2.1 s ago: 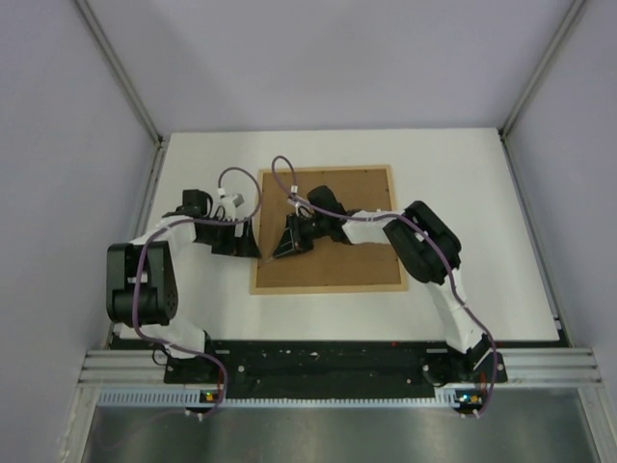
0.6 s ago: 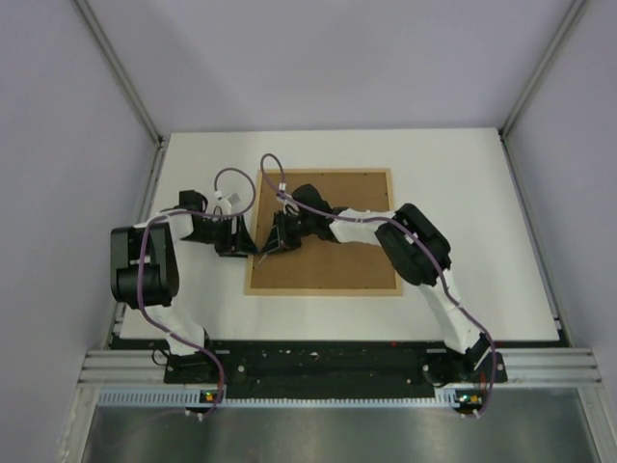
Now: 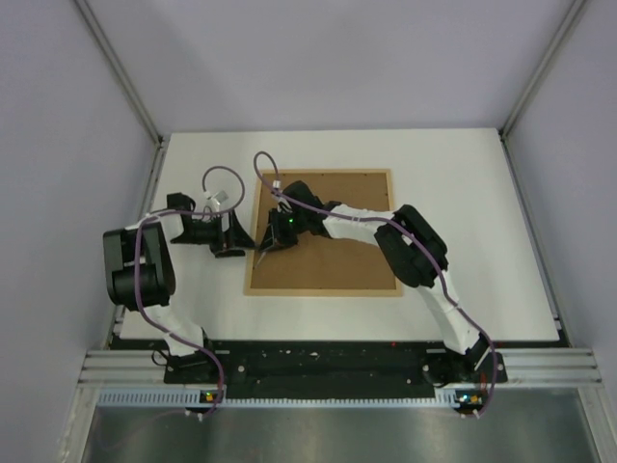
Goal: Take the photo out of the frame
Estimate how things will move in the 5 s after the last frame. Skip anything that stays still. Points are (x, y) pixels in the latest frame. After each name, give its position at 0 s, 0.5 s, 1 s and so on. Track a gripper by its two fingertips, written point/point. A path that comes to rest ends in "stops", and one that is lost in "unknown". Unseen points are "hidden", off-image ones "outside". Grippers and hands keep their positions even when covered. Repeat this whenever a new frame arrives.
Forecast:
wooden picture frame with brown backing: (324, 231) (322, 231) (323, 232) (327, 233) (328, 233) (329, 233) (329, 233) (329, 233) (330, 241) (329, 244) (327, 240)
small clear-handled screwdriver: (268, 246) (266, 245) (264, 245) (267, 244) (275, 239) (320, 224) (335, 223) (337, 227) (336, 227) (334, 225) (331, 216)
robot's left gripper: (245, 253)/(258, 246) (241, 252)/(253, 243) (247, 255)/(257, 246) (251, 256)/(260, 248) (251, 256)/(261, 247) (238, 252)/(258, 249) (238, 256)/(261, 262) (245, 264)/(257, 267) (251, 265)/(251, 265) (247, 264)/(249, 264) (234, 259)/(251, 257)
robot's right gripper: (259, 252)/(261, 252) (257, 252)/(260, 252) (255, 251)/(258, 252) (254, 249)/(257, 250) (259, 244)/(262, 244) (315, 217)/(317, 218) (330, 230)/(332, 230) (329, 227)/(330, 226) (328, 227)/(330, 227) (326, 227)/(328, 226) (321, 210)/(323, 210)

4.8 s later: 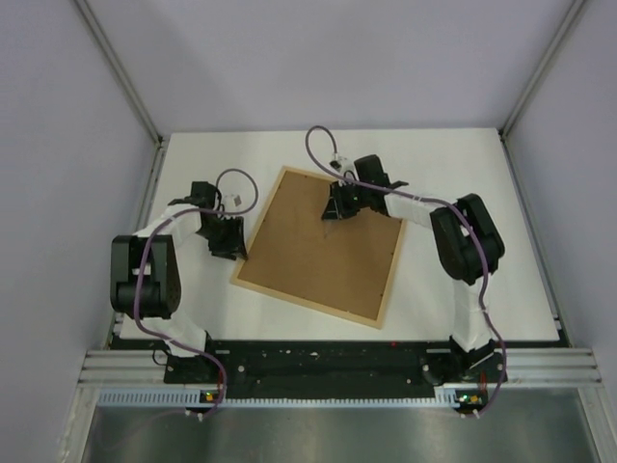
small clear-handled screwdriver: (332, 219) (330, 209) (328, 195) (328, 194) (328, 195) (327, 199) (328, 217) (330, 227) (330, 225) stops
robot's left gripper: (237, 259)/(248, 258) (231, 221)/(254, 220) (290, 197)/(305, 202) (313, 190)/(322, 192) (324, 200)/(327, 201) (324, 209)/(324, 209) (321, 228)/(321, 228) (322, 235)/(322, 235) (323, 233)/(323, 233) stops
robot's right gripper: (324, 218)/(326, 217) (321, 207)/(323, 206) (318, 189)/(319, 189) (317, 185)/(318, 186) (317, 185)/(318, 186) (325, 183)/(327, 184) (335, 200)/(332, 200) (326, 214)/(323, 219) (328, 219)/(326, 224) (357, 164)/(363, 170) (352, 203)/(352, 192)

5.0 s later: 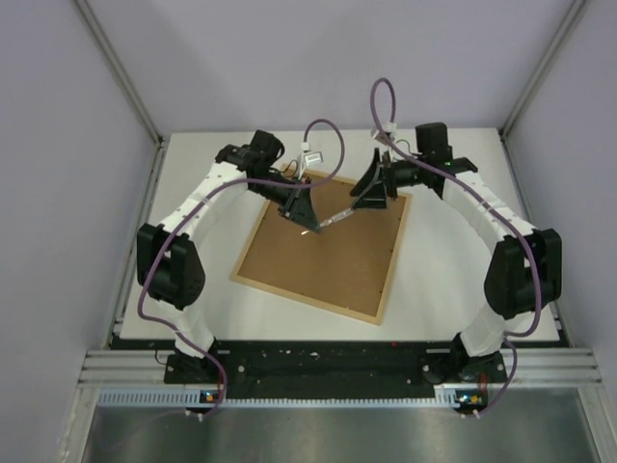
wooden picture frame with brown backing: (326, 238) (326, 238) (326, 238) (326, 238) (326, 238) (326, 238) (326, 238) (327, 239) (329, 239) (331, 239) (340, 241)
small clear-handled screwdriver: (330, 221) (328, 223) (329, 226) (329, 226) (329, 226) (329, 226) (327, 229) (324, 225) (320, 218) (317, 212) (315, 214)
robot's left gripper: (320, 230)/(320, 230) (321, 230)/(321, 230) (321, 235)/(321, 235) (320, 234)/(320, 234) (321, 233)/(321, 233) (321, 234)/(321, 234) (297, 213)/(309, 217) (246, 222)/(269, 224) (239, 230)/(261, 226) (253, 239)/(272, 232) (271, 243)/(289, 237)
robot's right gripper: (350, 206)/(350, 194) (328, 238)/(325, 230) (323, 230)/(321, 227) (323, 230)/(320, 226) (324, 229)/(321, 226) (321, 228)/(321, 227) (320, 231)/(320, 230) (321, 213)/(322, 213) (314, 215)/(315, 216) (305, 214)/(307, 214) (303, 217)/(304, 218)

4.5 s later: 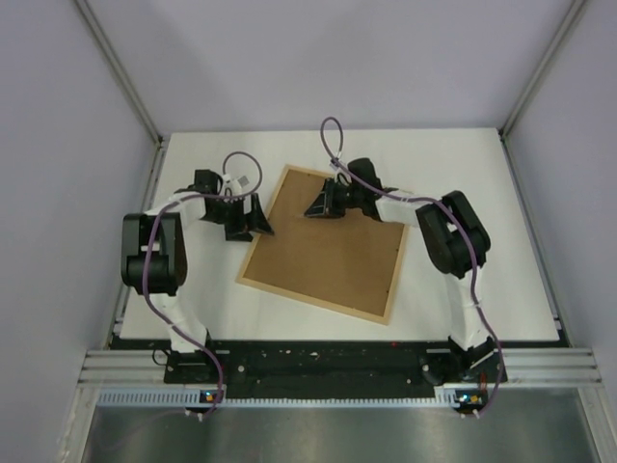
wooden picture frame with brown backing: (332, 239) (341, 241) (349, 242) (349, 242) (348, 242) (347, 242) (346, 242) (345, 239) (344, 234) stops
small clear-handled screwdriver: (316, 211) (315, 215) (313, 218) (310, 222) (308, 223) (306, 224) (305, 224) (303, 223) (298, 214) (304, 209) (332, 207)
robot's left gripper: (255, 239)/(274, 233) (272, 242)/(289, 236) (266, 234)/(283, 228) (257, 234)/(277, 228) (254, 237)/(275, 231) (269, 240)/(277, 238) (272, 238)/(272, 238) (272, 238)/(272, 238) (271, 237)/(271, 237) (272, 236)/(272, 236) (257, 218)/(277, 216)
robot's right gripper: (305, 215)/(306, 215) (303, 218)/(304, 218) (304, 219)/(306, 220) (303, 223)/(304, 223) (300, 224)/(302, 225) (297, 225)/(299, 225) (297, 225)/(298, 225) (294, 225)/(295, 226) (290, 220)/(292, 220) (288, 219)/(290, 219) (339, 202)/(341, 202)

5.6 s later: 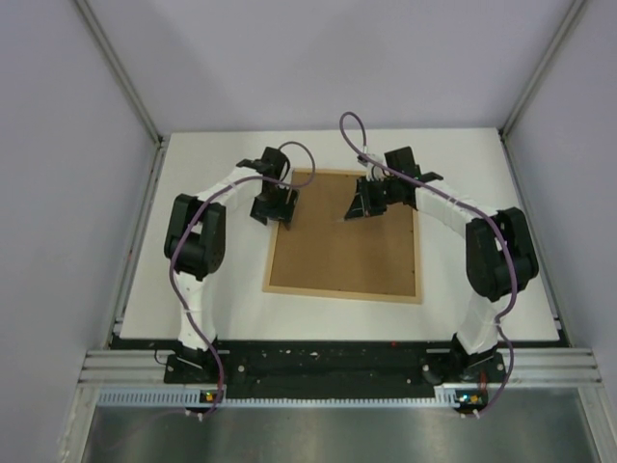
small clear-handled screwdriver: (354, 214) (353, 215) (352, 217) (351, 221) (351, 228) (351, 227) (350, 219) (349, 204) (350, 210) stops
robot's left gripper: (267, 224)/(288, 228) (273, 224)/(283, 226) (274, 224)/(278, 225) (274, 224)/(278, 224) (274, 224)/(274, 224) (266, 209)/(283, 205) (276, 216)/(280, 215) (265, 223)/(282, 222) (271, 230)/(286, 232) (268, 227)/(279, 228) (269, 226)/(281, 228)

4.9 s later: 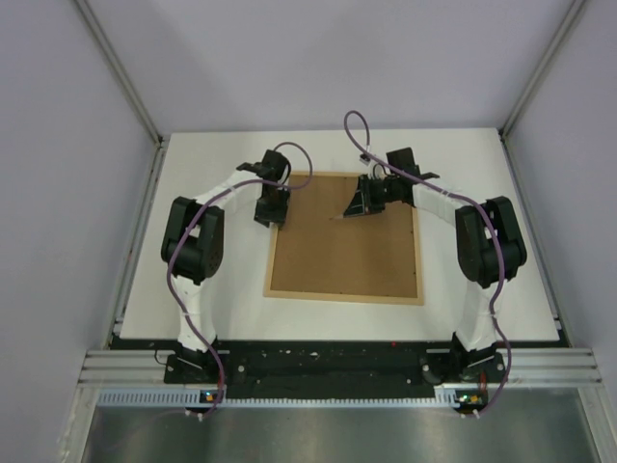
small clear-handled screwdriver: (351, 213) (351, 213) (351, 214) (350, 216) (345, 202) (330, 183) (326, 181) (322, 186) (314, 191) stops
robot's left gripper: (269, 226)/(281, 228) (272, 226)/(280, 227) (274, 226)/(278, 226) (274, 226)/(274, 226) (267, 203)/(282, 197) (279, 214)/(283, 213) (283, 220)/(289, 218) (274, 220)/(286, 216) (279, 218)/(284, 216) stops
robot's right gripper: (345, 214)/(347, 214) (345, 215)/(347, 215) (345, 215)/(347, 215) (344, 219)/(346, 219) (336, 200)/(338, 200) (319, 176)/(320, 177) (317, 183)/(318, 184) (314, 193)/(316, 194) (306, 194)/(308, 195) stops

